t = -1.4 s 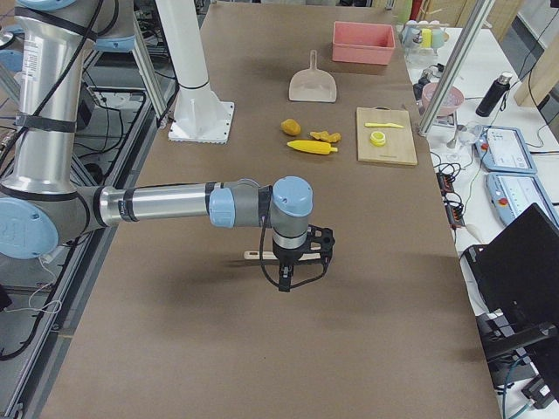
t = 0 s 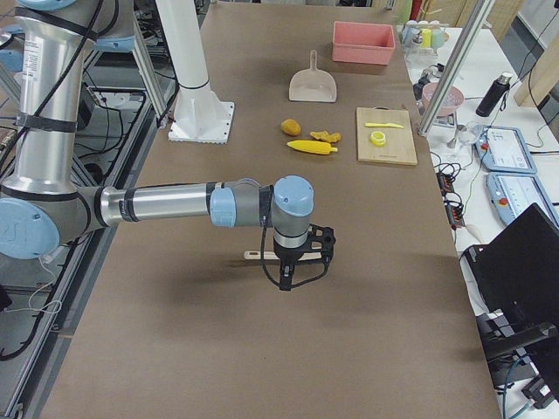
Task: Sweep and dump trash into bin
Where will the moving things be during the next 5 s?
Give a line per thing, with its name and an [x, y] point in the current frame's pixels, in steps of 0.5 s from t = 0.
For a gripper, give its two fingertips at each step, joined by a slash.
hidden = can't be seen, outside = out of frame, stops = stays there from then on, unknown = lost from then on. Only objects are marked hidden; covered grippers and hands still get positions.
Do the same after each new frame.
robot's left gripper: outside/[325, 0] outside/[334, 5] [345, 9]/[337, 17] [343, 21]/[334, 28] [336, 32]/[325, 38] [334, 32]/[322, 38] [329, 39]/[315, 43] [327, 41]/[311, 44] [326, 44]/[310, 47] [327, 49]/[311, 52] [328, 58]/[312, 60]
robot's right gripper: [289, 258]/[286, 287] [288, 259]/[285, 288] [288, 261]/[283, 290] [287, 262]/[282, 291] [286, 263]/[281, 292] [284, 264]/[279, 293] [284, 265]/[277, 294] stops

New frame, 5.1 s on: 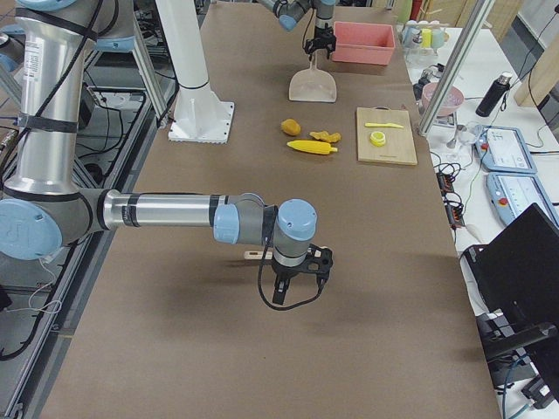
robot's left gripper: [327, 60]/[311, 61] [325, 63]/[309, 64] [322, 66]/[305, 66] [317, 71]/[301, 70] [318, 71]/[302, 70] [318, 71]/[303, 69] [318, 69]/[305, 68] [318, 68]/[307, 67] [317, 68]/[308, 67] stops

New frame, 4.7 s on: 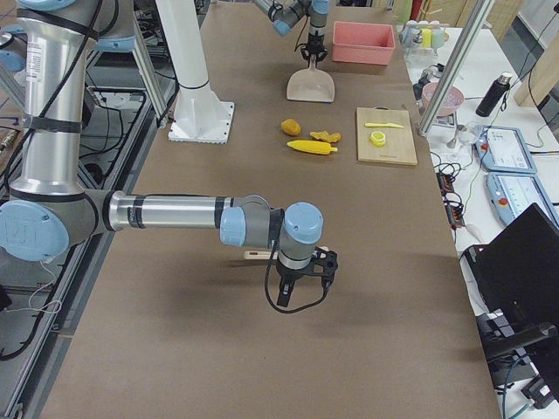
beige dustpan: [311, 82] [316, 79] [319, 77] stops
robot's left gripper: [316, 68]/[310, 67] [319, 64]/[313, 64] [323, 62]/[317, 62] stops
robot's right gripper: [289, 271]/[283, 300] [291, 269]/[285, 298] [299, 261]/[294, 290] [313, 235]/[313, 263] [313, 218]/[316, 246] [310, 214]/[313, 241] [289, 224]/[294, 251] [276, 228]/[279, 254] [270, 232]/[271, 257] [264, 239]/[265, 263] [264, 247]/[265, 272]

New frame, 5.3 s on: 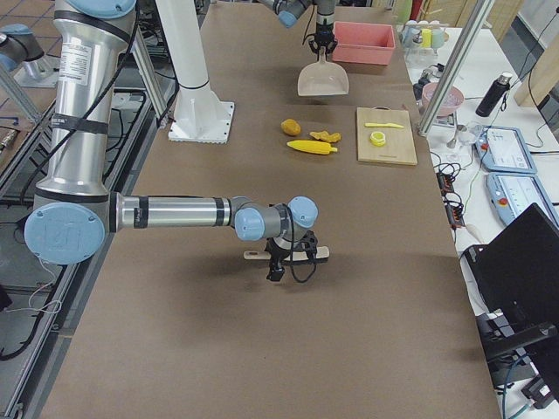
beige hand brush with black bristles: [289, 257] [289, 257] [289, 257] [291, 252] [293, 247] [299, 239] [320, 211] [322, 193] [318, 179] [311, 166] [305, 156]
robot's right gripper: [267, 253]/[269, 277] [269, 252]/[271, 276] [270, 252]/[271, 271] [270, 252]/[271, 268] [272, 253]/[272, 261] [283, 236]/[284, 242] [301, 213]/[302, 220] [301, 197]/[300, 203] [301, 173]/[301, 179] [293, 155]/[293, 159] [286, 156]/[287, 161]

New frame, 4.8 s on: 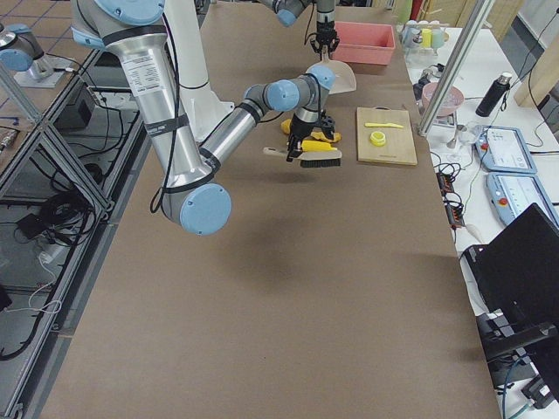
beige hand brush with black bristles: [306, 157] [304, 154] [303, 147] [303, 135] [302, 140] [300, 145] [300, 149] [302, 152] [304, 155] [305, 156] [303, 151]
beige dustpan: [331, 75] [325, 84] [320, 90] [318, 88] [316, 93] [314, 99] [312, 103] [310, 104] stops
robot's left gripper: [328, 60]/[322, 61] [326, 71]/[319, 71] [323, 73]/[317, 74] [319, 67]/[312, 67] [315, 70]/[309, 70] [315, 78]/[309, 77] [314, 80]/[308, 79] [312, 82]/[305, 82] stops
robot's right gripper: [288, 156]/[288, 161] [283, 153]/[284, 158] [287, 146]/[287, 151] [285, 133]/[286, 138] [285, 135]/[285, 141] [286, 143]/[287, 148] [281, 149]/[281, 154] [277, 155]/[277, 160] [285, 159]/[286, 164] [289, 153]/[290, 158] [287, 148]/[287, 153]

